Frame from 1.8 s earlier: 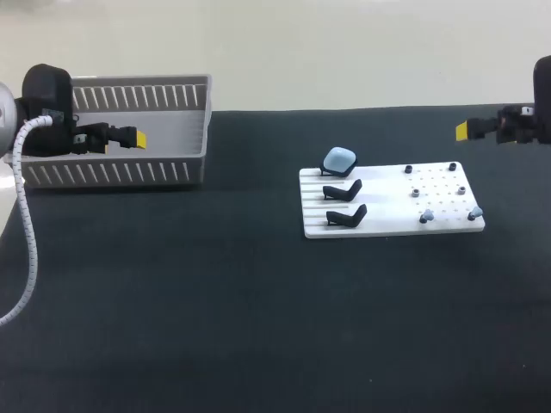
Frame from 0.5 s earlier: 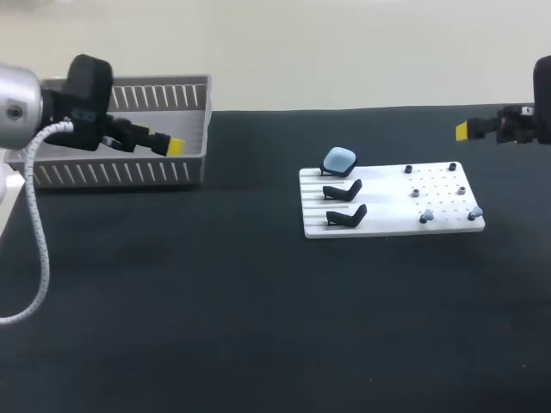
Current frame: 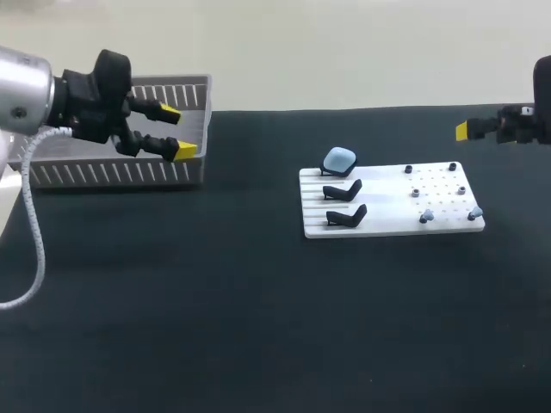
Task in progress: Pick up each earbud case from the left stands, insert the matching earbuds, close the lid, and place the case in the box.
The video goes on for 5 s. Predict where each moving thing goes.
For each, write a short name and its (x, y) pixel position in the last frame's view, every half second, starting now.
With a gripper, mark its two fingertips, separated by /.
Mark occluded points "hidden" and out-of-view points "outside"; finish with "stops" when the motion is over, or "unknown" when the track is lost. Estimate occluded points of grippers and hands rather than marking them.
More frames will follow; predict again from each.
robot's left gripper: (177, 121)/(193, 152) (197, 110)/(201, 145) (200, 108)/(200, 142) (235, 122)/(234, 157) (272, 135)/(272, 166) (282, 145)/(284, 177) (295, 150)/(295, 167) (306, 152)/(305, 171) (319, 151)/(318, 171) (326, 157)/(324, 172) (330, 158)/(328, 172)

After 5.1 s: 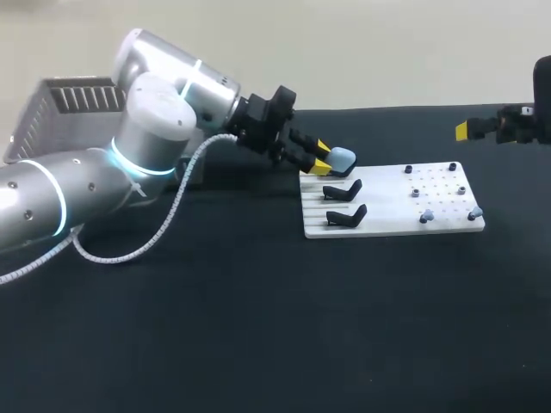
light blue earbud case: (339, 160) (339, 160) (339, 160) (339, 160) (339, 160) (339, 158) (337, 148) (334, 138) (330, 137) stops
robot's left gripper: (330, 158)/(329, 172) (333, 159)/(332, 173) (336, 159)/(334, 173) (335, 159)/(335, 172) (337, 159)/(337, 172) (338, 162)/(338, 173) (338, 157)/(337, 166) (334, 137)/(332, 148) (333, 135)/(331, 147) (326, 138)/(325, 150) (330, 138)/(329, 151)

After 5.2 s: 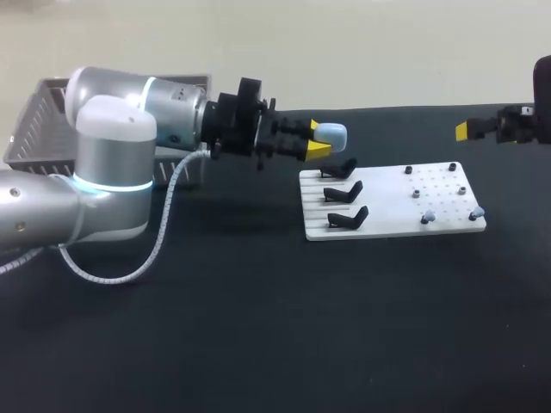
robot's right gripper: (459, 136)/(497, 139) (428, 154)/(465, 147) (381, 154)/(422, 140) (350, 152)/(395, 136) (341, 149)/(385, 137) (335, 146)/(377, 136) (335, 144)/(377, 134) (337, 136)/(379, 126) (337, 145)/(380, 135) (336, 137)/(378, 129) (358, 133)/(402, 116)

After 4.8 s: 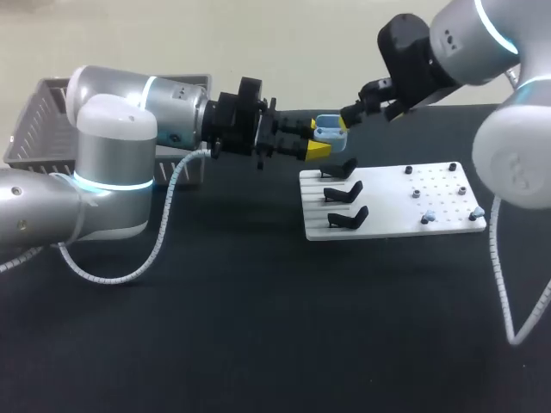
light blue earbud: (478, 213) (478, 213) (478, 213) (478, 213) (478, 213) (478, 213) (478, 213) hidden hidden hidden (453, 200)
robot's right gripper: (344, 127)/(386, 117) (394, 151)/(443, 130) (441, 193)/(490, 174) (456, 213)/(495, 191) (470, 216)/(491, 204) (472, 217)/(492, 207) (473, 218)/(492, 209) (475, 217)/(490, 210) (476, 217)/(486, 213) (477, 213)/(486, 209) (462, 202)/(472, 199)

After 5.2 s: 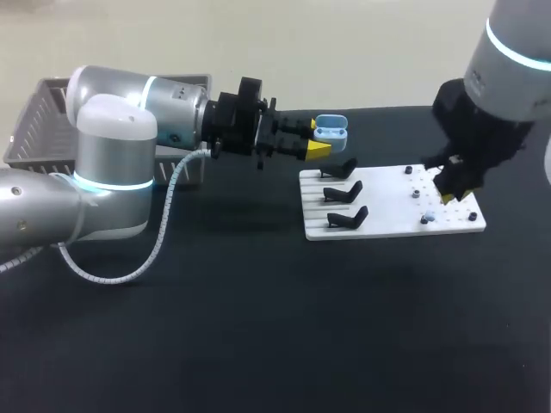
light blue earbud: (453, 200) (451, 195) (419, 176) (397, 163) (381, 153) (364, 144) (351, 136) (342, 131) (333, 125) (327, 122) (326, 123)
robot's right gripper: (446, 200)/(456, 198) (445, 196)/(455, 193) (416, 178)/(428, 179) (394, 165)/(406, 165) (389, 162)/(401, 162) (366, 143)/(377, 147) (353, 137)/(363, 141) (343, 125)/(353, 129) (338, 121)/(347, 125) (330, 119)/(339, 123) (330, 120)/(338, 124)

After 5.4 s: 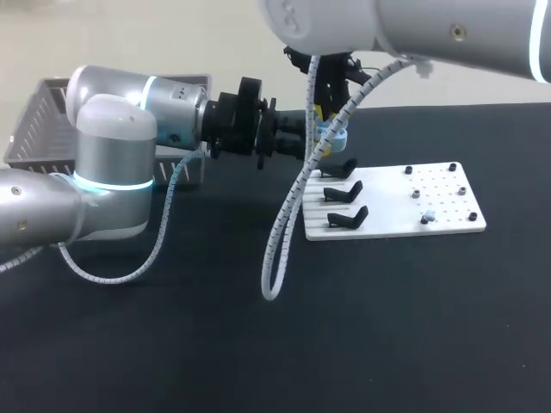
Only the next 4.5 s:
light blue earbud: (325, 124) (328, 127) (331, 131) stops
robot's right gripper: (330, 120)/(338, 124) (332, 123)/(340, 127) (331, 126)/(341, 131) (318, 117)/(364, 137) (374, 153)/(422, 168) (413, 177)/(450, 190) (425, 195)/(459, 211) (426, 210)/(458, 228) (423, 212)/(444, 224) (424, 214)/(440, 222)

